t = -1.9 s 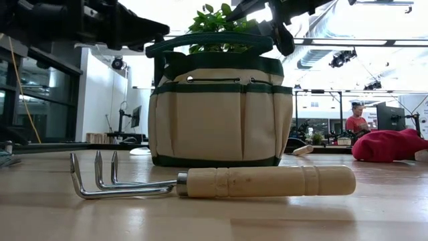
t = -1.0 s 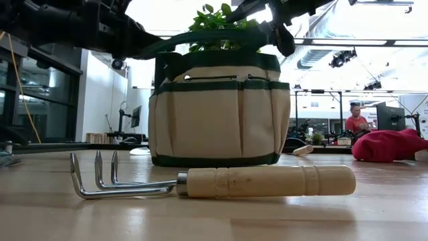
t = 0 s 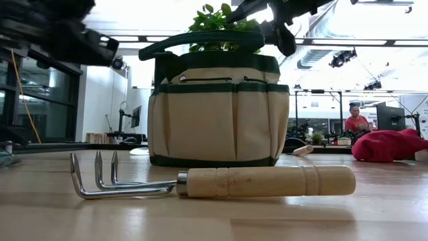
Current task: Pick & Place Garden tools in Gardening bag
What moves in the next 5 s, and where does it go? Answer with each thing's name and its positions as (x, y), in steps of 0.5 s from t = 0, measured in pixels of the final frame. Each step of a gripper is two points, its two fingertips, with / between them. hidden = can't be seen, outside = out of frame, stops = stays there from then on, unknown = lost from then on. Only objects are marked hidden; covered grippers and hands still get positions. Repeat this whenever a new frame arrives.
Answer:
green-handled pruning shears: (4, 159) (4, 159) (4, 159) (4, 159) (4, 159) (8, 155) (25, 133) (42, 111) (84, 58) (109, 9) (131, 4)
robot's left gripper: (107, 63)/(107, 63) (34, 102)/(34, 102) (15, 116)/outside (32, 142)/outside (33, 153)/outside (19, 169)/outside (6, 170)/outside (72, 112)/(64, 114) (109, 46)/(107, 48) outside outside
robot's right gripper: (228, 21)/(235, 38) (229, 24)/(236, 40) (230, 25)/(236, 42) (230, 25)/(236, 42) (230, 26)/(237, 42) (230, 26)/(237, 42) (230, 26)/(237, 42) (230, 26)/(237, 42) (227, 33)/(234, 48) (206, 8)/(210, 25) outside/(201, 6)

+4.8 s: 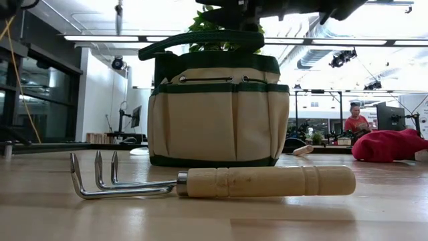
green-handled pruning shears: (119, 2) (150, 6) (177, 10) (196, 13) (205, 15) (206, 17) (206, 19) (211, 16) (259, 15) (282, 38) (291, 50)
robot's left gripper: outside outside outside outside outside outside outside outside (171, 1)/outside (153, 33)/(147, 29) (144, 71)/(138, 70)
robot's right gripper: outside/(202, 13) outside outside outside outside outside outside outside outside (273, 3)/(274, 6) (264, 1)/(265, 4)

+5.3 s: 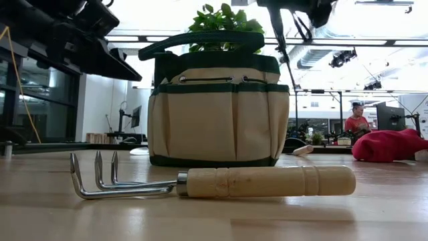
green-handled pruning shears: (283, 46) (268, 47) (260, 49) (264, 49) (275, 47) (280, 50) (285, 55) (286, 54) (292, 50) (293, 53) (289, 60)
robot's left gripper: (142, 78)/(136, 77) (141, 75)/(135, 74) (129, 71)/(122, 68) (116, 68)/(108, 63) (116, 69)/(107, 65) (116, 70)/(107, 65) (117, 70)/(109, 66) stops
robot's right gripper: outside/(258, 0) outside (237, 3)/(238, 6) (241, 4)/(242, 7) (250, 1)/(251, 3) outside/(257, 2) (264, 5)/(265, 8) (273, 10)/(273, 12) outside/(275, 3) outside/(283, 2) (273, 18)/(273, 21)

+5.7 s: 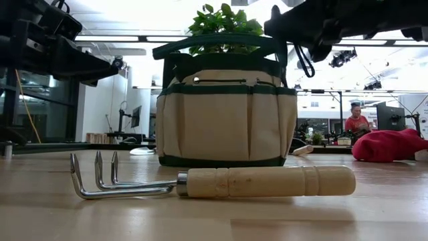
green-handled pruning shears: (283, 69) (280, 75) (278, 80) (279, 83) (281, 86) (280, 88) (279, 89) (277, 91) (273, 95) stops
robot's right gripper: (265, 26)/(265, 29) (259, 36)/(260, 38) (260, 41)/(260, 44) (259, 38)/(261, 42) (258, 34)/(262, 44) (258, 34)/(263, 45) (258, 27)/(263, 38) (260, 31)/(263, 36) (268, 23)/(270, 26) (282, 37)/(286, 40) (293, 35)/(299, 39)

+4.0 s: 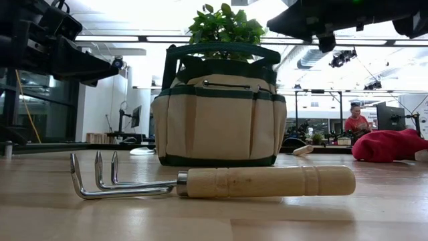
robot's right gripper: (268, 23)/(270, 26) (282, 37)/(286, 40) (293, 35)/(299, 39) (299, 33)/(316, 39) (296, 26)/(313, 31) (275, 5)/(287, 16) (271, 43)/(280, 54) (277, 72)/(285, 81) (297, 83)/(308, 89) (314, 108)/(326, 111) (302, 125)/(319, 127)

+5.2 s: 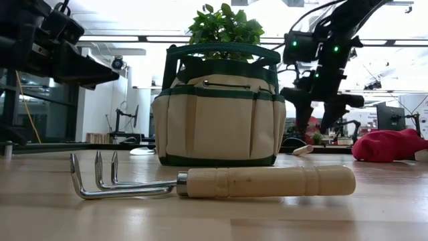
wooden-handled trowel: (294, 152) (294, 152) (294, 152) (294, 152) (291, 152) (299, 140) (299, 105) (293, 88) (279, 57) (260, 13) hidden
robot's left gripper: (119, 77)/(112, 74) (118, 78)/(112, 75) (118, 81)/(111, 77) (118, 81)/(111, 77) (118, 81)/(111, 77) (118, 81)/(111, 77) (119, 73)/(113, 69) (120, 67)/(114, 62) (121, 66)/(114, 61) (120, 66)/(114, 61) (122, 55)/(115, 48)
robot's right gripper: (301, 132)/(320, 133) (297, 146)/(315, 146) (301, 151)/(316, 150) (304, 152)/(312, 151) (309, 155)/(313, 154) (325, 142)/(329, 141) (327, 102)/(331, 103) (322, 88)/(326, 90) (308, 68)/(310, 71) (290, 28)/(290, 30) (262, 6)/(262, 1)

